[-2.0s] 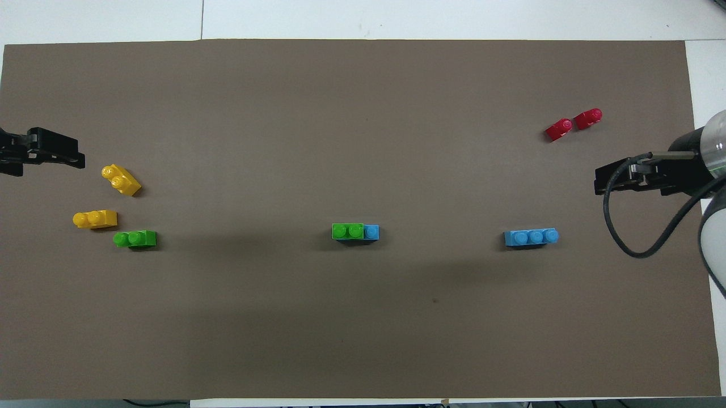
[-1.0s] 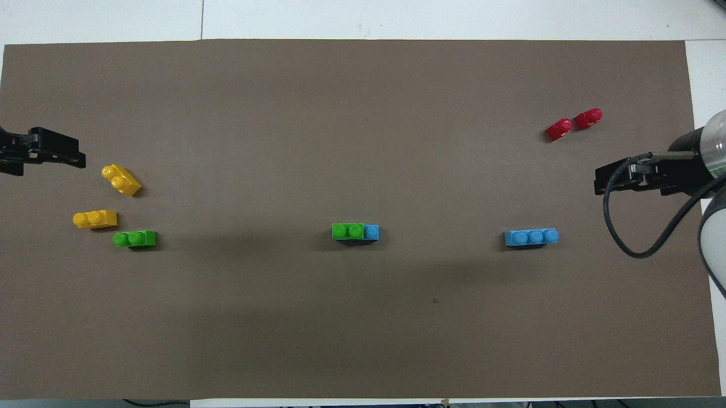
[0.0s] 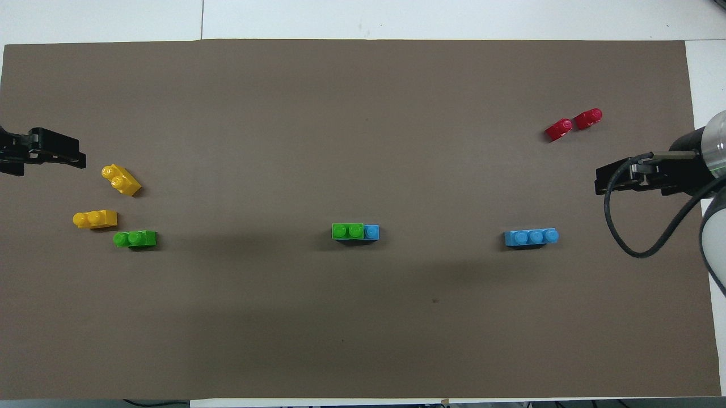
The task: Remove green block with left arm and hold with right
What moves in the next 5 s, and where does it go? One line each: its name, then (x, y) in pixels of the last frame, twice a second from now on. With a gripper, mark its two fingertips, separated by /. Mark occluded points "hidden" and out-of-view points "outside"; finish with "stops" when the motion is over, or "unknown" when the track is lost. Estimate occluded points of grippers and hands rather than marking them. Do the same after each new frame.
robot's left gripper: (78, 160)/(19, 168) (84, 159)/(27, 174) (122, 142)/(83, 188) (121, 124)/(114, 182) (133, 125)/(135, 182) (195, 152)/(201, 207) (260, 183)/(270, 236) (305, 206)/(316, 254) (326, 215)/(336, 260) (331, 219)/(342, 263) (332, 215)/(343, 258)
robot's right gripper: (662, 188)/(601, 187) (655, 193)/(593, 184) (592, 231)/(544, 201) (532, 250)/(507, 202) (488, 248)/(477, 201) (434, 243)/(428, 197) (409, 243)/(406, 199) (392, 249)/(388, 206) (380, 253)/(377, 212) (378, 253)/(375, 213) (374, 253)/(372, 214)

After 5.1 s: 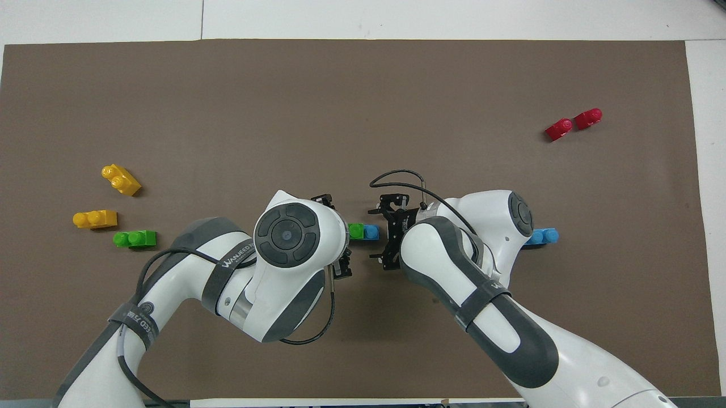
green block: (348, 231) (348, 232) (348, 233) (348, 233) (349, 232) (348, 230) (335, 221) (292, 211) (219, 191) (168, 188) (161, 188)
blue block: (356, 232) (356, 232) (356, 233) (356, 233) (356, 233) (356, 232) (355, 232) (356, 233) (363, 228) (466, 186) (523, 181)
robot's left gripper: (332, 213)/(343, 256) (334, 214)/(345, 254) (335, 214)/(347, 254) (335, 214)/(346, 253) (339, 225)/(343, 240) (339, 225)/(342, 240) (326, 215)/(330, 232) (285, 204)/(288, 221) (211, 179)/(211, 196) (156, 176)/(153, 193) (153, 177)/(149, 192)
robot's right gripper: (373, 254)/(371, 214) (369, 247)/(368, 221) (368, 241)/(367, 227) (368, 241)/(367, 226) (369, 239)/(368, 225) (369, 239)/(368, 224) (368, 239)/(367, 224) (368, 239)/(367, 224) (372, 236)/(371, 222) (475, 186)/(472, 170) (541, 189)/(538, 173)

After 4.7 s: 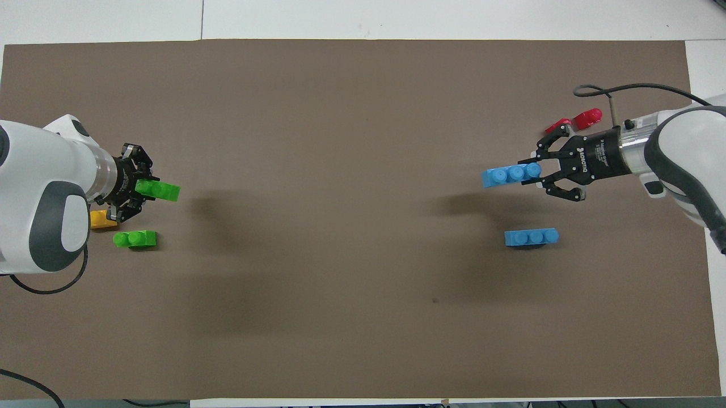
green block: (158, 189) (162, 187) (166, 186) (170, 186) stops
blue block: (512, 175) (529, 184) (530, 190) (525, 194) stops
robot's left gripper: (152, 178)/(149, 194) (156, 176)/(151, 191) (166, 173)/(161, 187) (169, 174)/(163, 187) (172, 169)/(159, 193) (159, 153)/(141, 188) (144, 129)/(119, 163) (119, 128)/(78, 153) (98, 133)/(46, 145) (57, 146)/outside (43, 159)/outside
robot's right gripper: (520, 181)/(517, 164) (545, 192)/(541, 178) (537, 194)/(534, 180) (534, 200)/(531, 186) (536, 200)/(530, 174) (573, 204)/(560, 157) (618, 206)/(600, 151) (647, 200)/(625, 141) (671, 197)/(637, 144) (692, 193)/(643, 156) (677, 187)/(620, 171)

